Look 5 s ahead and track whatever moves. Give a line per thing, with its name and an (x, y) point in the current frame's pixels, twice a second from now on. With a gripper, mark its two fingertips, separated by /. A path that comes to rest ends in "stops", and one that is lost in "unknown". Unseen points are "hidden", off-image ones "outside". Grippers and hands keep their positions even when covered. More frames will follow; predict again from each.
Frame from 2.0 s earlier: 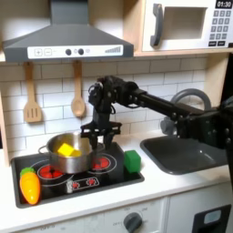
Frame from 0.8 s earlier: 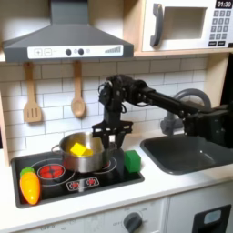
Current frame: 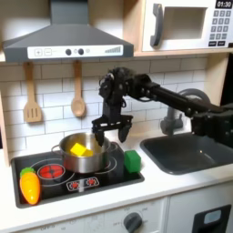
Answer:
yellow block: (81, 151) (81, 151) (81, 151) (81, 151) (81, 151) (81, 151) (83, 150) (85, 149) (88, 148) (90, 140) (97, 130)
gripper: (101, 141)/(118, 138) (96, 142)/(113, 137) (88, 140)/(105, 135) (83, 144)/(99, 139) (80, 148)/(96, 143) (80, 153)/(96, 148) (80, 156)/(96, 151) (83, 156)/(94, 153) (85, 154)/(97, 151) (88, 143)/(99, 139) (93, 131)/(106, 127)

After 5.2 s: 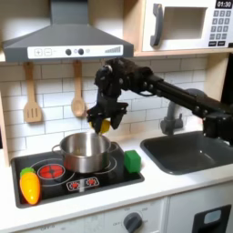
yellow block: (100, 126) (125, 127) (146, 131) (164, 131) (176, 132) (174, 136) (170, 162) (172, 164) stops
gripper: (98, 128)/(111, 125) (121, 128)/(133, 125) (139, 134)/(152, 131) (157, 133)/(170, 132) (167, 134)/(181, 133) (167, 138)/(180, 138) (163, 141)/(181, 141) (156, 140)/(174, 140) (144, 138)/(162, 137) (136, 141)/(155, 139) (131, 146)/(149, 143)

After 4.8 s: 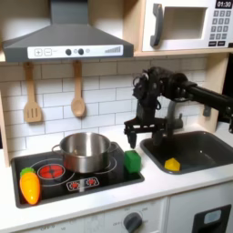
green block: (133, 161) (133, 161) (133, 161) (133, 161) (133, 161) (133, 162) (134, 162) (134, 162) (135, 161) (137, 158) (138, 151)
gripper: (133, 145)/(151, 143) (130, 147)/(148, 144) (127, 151)/(145, 148) (124, 154)/(142, 151) (122, 155)/(139, 153) (121, 161)/(139, 158) (122, 164)/(140, 161) (123, 166)/(140, 164) (127, 166)/(136, 164) (129, 163)/(138, 161) (129, 154)/(138, 152)

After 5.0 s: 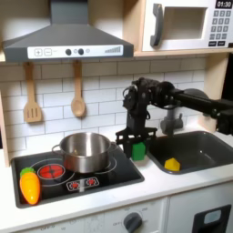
green block: (138, 151) (131, 140) (118, 133) (110, 133) (103, 133) (95, 134) (83, 146) (78, 154) stops
gripper: (129, 154)/(138, 152) (122, 143)/(131, 142) (108, 135)/(117, 133) (99, 134)/(108, 132) (93, 133)/(102, 131) (85, 134)/(94, 132) (80, 134)/(90, 133) (77, 138)/(94, 136) (83, 144)/(94, 142) (90, 146)/(91, 146) (95, 150)/(95, 150)

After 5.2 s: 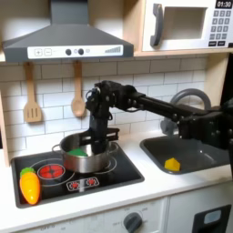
silver metal pot: (85, 153) (88, 153) (91, 153) (93, 153) stops
green block: (78, 154) (80, 155) (83, 155) (86, 155) stops
gripper: (97, 152)/(97, 152) (103, 150)/(103, 150) (105, 148)/(105, 148) (109, 146)/(109, 146) (104, 145)/(111, 143) (100, 135)/(117, 132) (110, 131)/(128, 128) (129, 133)/(147, 129) (154, 135)/(172, 132) (162, 138)/(180, 136) (158, 145)/(176, 144)

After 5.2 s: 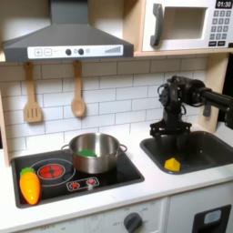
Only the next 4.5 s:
gripper: (158, 145)/(176, 145) (159, 145)/(177, 144) (156, 147)/(174, 147) (155, 147)/(173, 146) (147, 146)/(165, 144) (135, 145)/(153, 143) (125, 144)/(142, 142) (110, 143)/(128, 140) (102, 148)/(119, 145) (105, 146)/(116, 145)

